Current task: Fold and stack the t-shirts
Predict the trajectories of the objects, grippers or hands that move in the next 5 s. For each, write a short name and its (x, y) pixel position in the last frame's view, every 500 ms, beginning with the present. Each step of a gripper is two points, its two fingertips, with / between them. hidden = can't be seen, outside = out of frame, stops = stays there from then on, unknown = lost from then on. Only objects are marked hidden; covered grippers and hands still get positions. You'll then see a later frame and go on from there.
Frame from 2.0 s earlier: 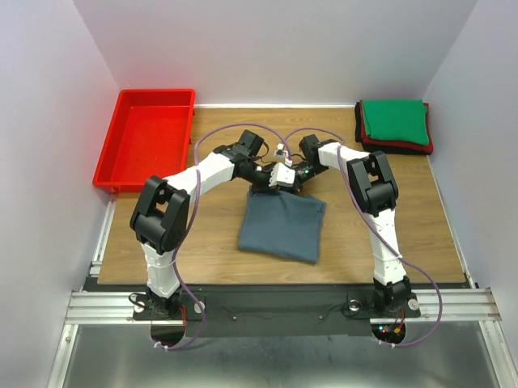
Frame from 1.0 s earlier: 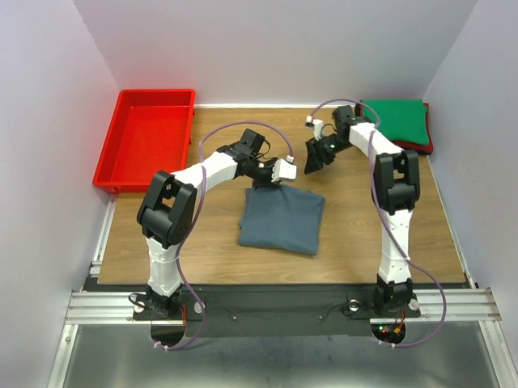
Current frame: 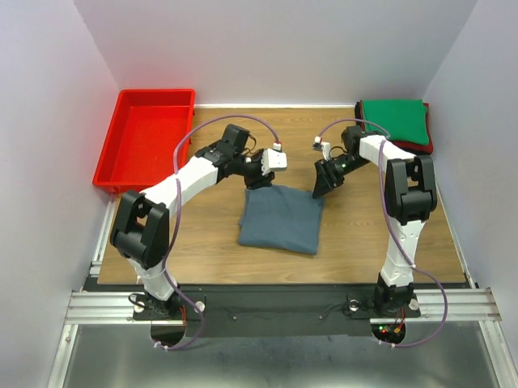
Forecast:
blue-grey folded t-shirt: (282, 219) (282, 219) (285, 214) (284, 214) (284, 213) (284, 212) (283, 213) (281, 212) (277, 209) (276, 207) (277, 204)
robot's left gripper: (271, 175)/(272, 186) (277, 208)/(276, 217) (273, 212)/(273, 219) (257, 174)/(261, 181) (255, 178)/(262, 184) (253, 178)/(261, 185) (255, 184)/(256, 185) (249, 179)/(249, 179) stops
robot's right gripper: (313, 197)/(318, 194) (317, 196)/(317, 196) (318, 188)/(318, 188) (317, 190)/(317, 190) (315, 185)/(315, 185) (312, 180)/(312, 180) (308, 190)/(309, 189) (306, 194)/(310, 193) (308, 192)/(308, 192) (308, 181)/(309, 181) (312, 181)/(312, 181)

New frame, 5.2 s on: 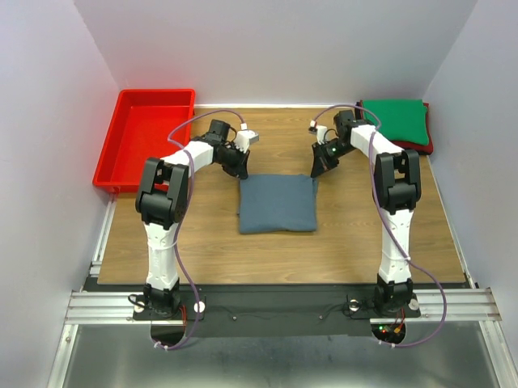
blue-grey folded t-shirt: (278, 204) (279, 201) (280, 201) (280, 196) (282, 193) (283, 190) (286, 185) (288, 181) stops
robot's left gripper: (246, 176)/(246, 176) (234, 163)/(246, 169) (262, 185)/(265, 184) (256, 178)/(260, 178) (266, 207)/(268, 206) (269, 198)/(271, 199) (256, 210)/(258, 210) (280, 180)/(287, 192) (312, 205)/(311, 219) (315, 206)/(315, 210) (325, 192)/(325, 192)
robot's right gripper: (312, 177)/(312, 177) (309, 160)/(321, 156) (292, 185)/(297, 189) (305, 172)/(308, 176) (294, 213)/(297, 215) (294, 199)/(296, 201) (306, 215)/(309, 217) (322, 187)/(329, 192) (336, 190)/(346, 201) (336, 192)/(349, 207) (333, 181)/(341, 199)

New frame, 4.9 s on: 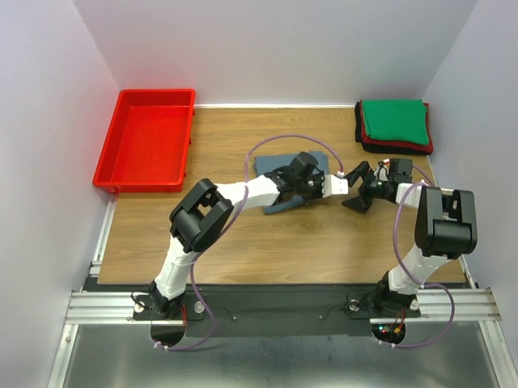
blue-grey folded t-shirt: (292, 181) (294, 181) (294, 179) (305, 169) (331, 139) (345, 122) (353, 109) (354, 102) (358, 99) (368, 96) (382, 94)
robot's left gripper: (325, 194)/(325, 194) (325, 192)/(325, 192) (321, 185)/(321, 185) (294, 158)/(301, 171) (276, 163)/(285, 175) (271, 162)/(284, 175) stops
robot's right gripper: (334, 184)/(343, 201) (317, 167)/(324, 182) (313, 164)/(315, 168) (319, 145)/(319, 145) (343, 112)/(343, 112) (354, 91)/(354, 91) (357, 85)/(357, 85) (362, 71)/(362, 71) (365, 72)/(365, 72) (382, 63)/(382, 63) (398, 66)/(398, 66)

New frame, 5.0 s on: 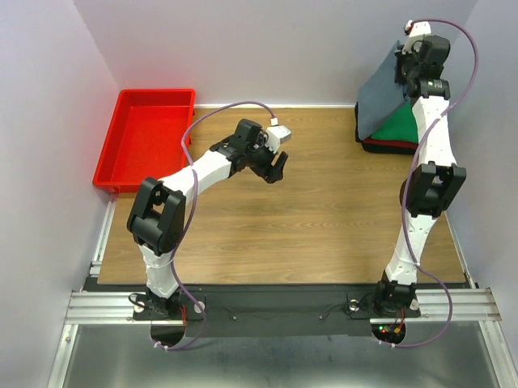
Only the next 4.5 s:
blue-grey folded t-shirt: (382, 94) (387, 109) (390, 112) stops
robot's left gripper: (270, 165)/(283, 178) (272, 163)/(285, 176) (275, 163)/(287, 175) (275, 162)/(288, 174) (274, 160)/(288, 172) (269, 150)/(284, 164) (266, 146)/(281, 159) (265, 146)/(281, 158) (262, 142)/(277, 153) (257, 143)/(273, 155)
robot's right gripper: (398, 66)/(398, 66) (407, 83)/(407, 83) (418, 91)/(418, 91) (420, 100)/(421, 99) (417, 102)/(438, 95) (417, 70)/(445, 67) (412, 70)/(435, 73) (418, 85)/(428, 87) (423, 95)/(428, 96) (421, 97)/(438, 101)

